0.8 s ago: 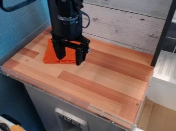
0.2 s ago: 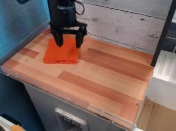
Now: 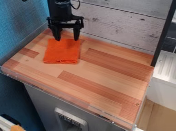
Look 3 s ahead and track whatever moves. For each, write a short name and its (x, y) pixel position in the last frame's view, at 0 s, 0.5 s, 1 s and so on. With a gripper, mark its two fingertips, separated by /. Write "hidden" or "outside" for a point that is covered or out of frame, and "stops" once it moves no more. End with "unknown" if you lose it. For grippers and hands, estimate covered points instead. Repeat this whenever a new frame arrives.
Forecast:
black robot gripper: (59, 40)/(76, 40) (56, 35)/(73, 33) (55, 31)/(71, 28) (55, 31)/(71, 28) (56, 31)/(73, 28) (58, 32)/(75, 28) (59, 32)/(76, 28)

